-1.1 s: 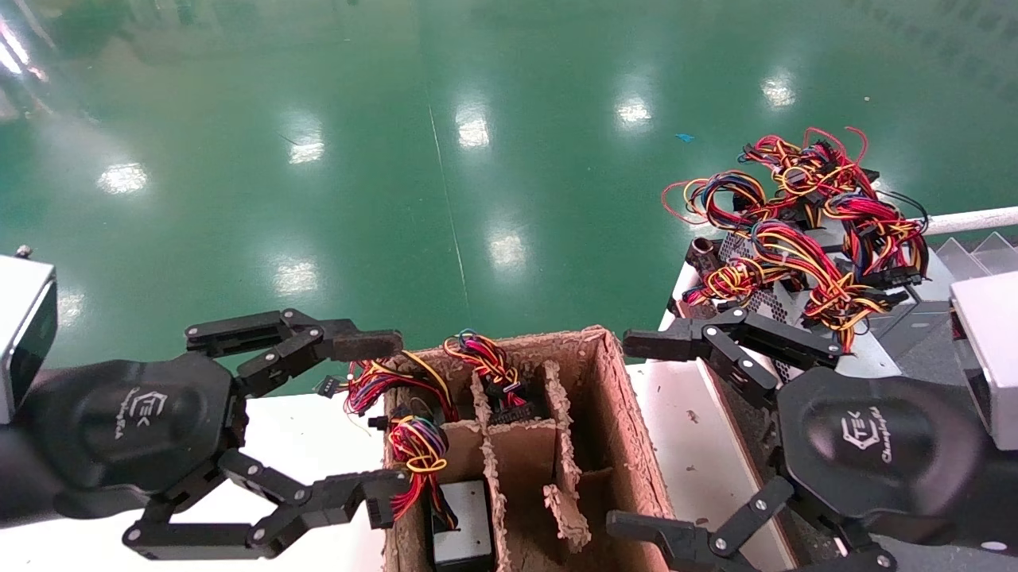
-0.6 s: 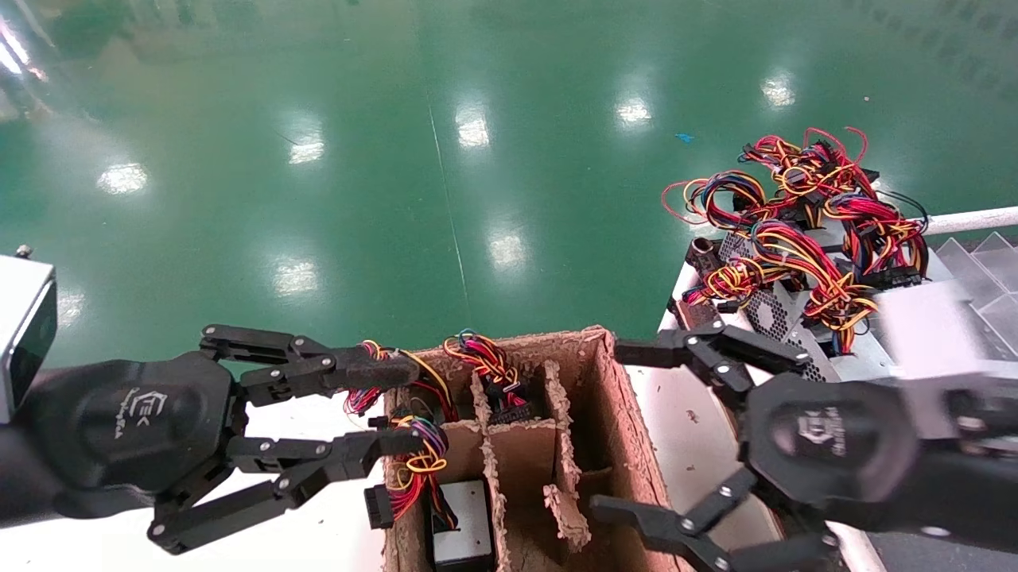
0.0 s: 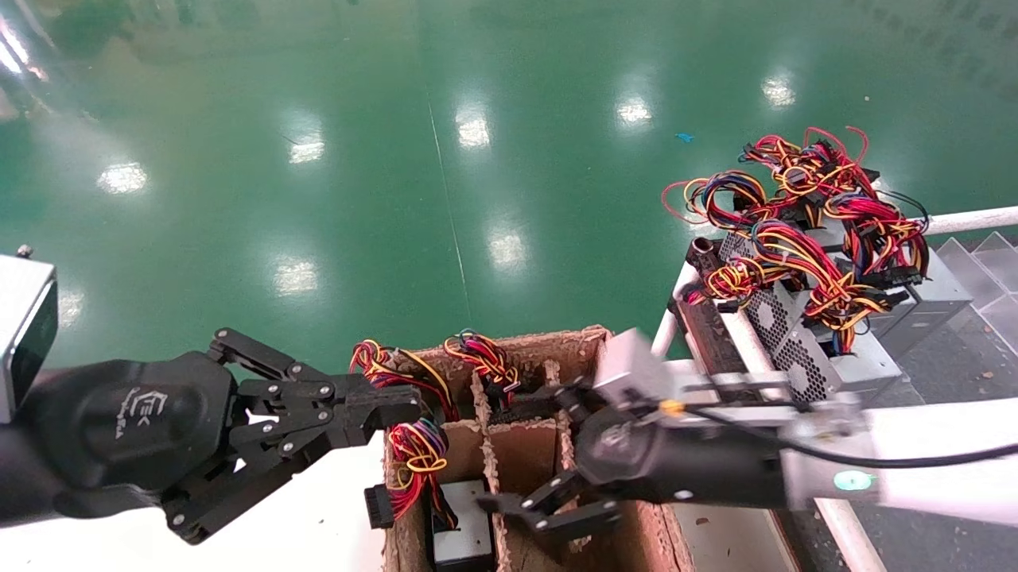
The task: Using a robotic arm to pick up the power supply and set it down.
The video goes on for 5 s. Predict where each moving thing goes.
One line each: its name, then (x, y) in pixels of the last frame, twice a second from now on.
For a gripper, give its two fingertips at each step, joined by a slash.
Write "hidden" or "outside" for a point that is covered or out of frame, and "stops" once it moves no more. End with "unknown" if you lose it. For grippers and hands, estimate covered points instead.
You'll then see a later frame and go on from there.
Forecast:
grey power supply with colored cables: (445, 507) (445, 507) (445, 507) (447, 500) (472, 432) (674, 130) (783, 223) (893, 316) (975, 389) (953, 378) (928, 374)
robot's left gripper: (423, 415)/(421, 396) (423, 411)/(422, 400) (421, 431)/(419, 382) (410, 472)/(405, 351) (396, 500)/(391, 334) stops
robot's right gripper: (502, 502)/(525, 423) (433, 493)/(458, 432) (423, 482)/(440, 445) (432, 455)/(438, 442) (512, 303)/(515, 298) outside outside outside outside outside outside

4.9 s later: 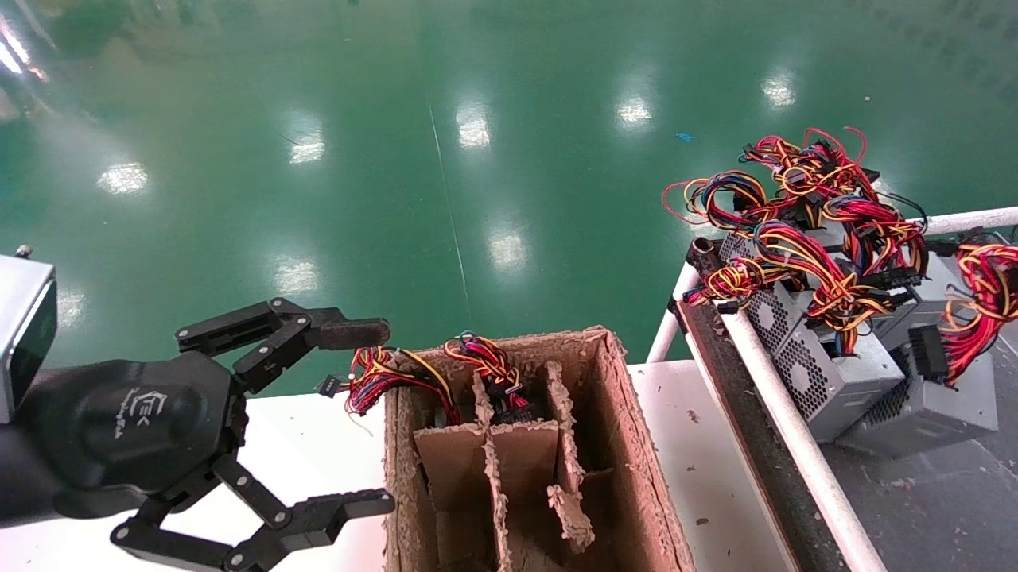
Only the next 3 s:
grey power supply with colored cables: (935, 370) (900, 391) (918, 369) (899, 329) (897, 342) stops
robot's right gripper: outside (994, 282)/(998, 277) (988, 259)/(991, 254) (967, 237)/(972, 232) (973, 222)/(984, 210) (888, 243)/(909, 210) (792, 304)/(813, 240)

